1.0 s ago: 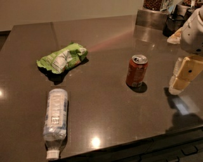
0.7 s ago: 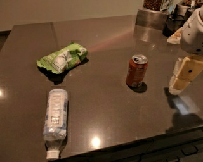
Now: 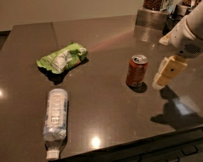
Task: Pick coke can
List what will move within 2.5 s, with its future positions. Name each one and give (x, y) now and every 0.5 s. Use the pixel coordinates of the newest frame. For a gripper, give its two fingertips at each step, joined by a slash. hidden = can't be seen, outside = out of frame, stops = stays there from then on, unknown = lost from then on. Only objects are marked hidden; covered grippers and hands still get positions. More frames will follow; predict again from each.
red coke can: (137, 71) (137, 71) (137, 71) (136, 71) (133, 65) (131, 60)
robot gripper: (156, 87)/(160, 41) (142, 84)/(151, 44) (133, 82)/(144, 46) (130, 75)/(135, 56) (128, 67)/(131, 51) (126, 62)/(129, 44)

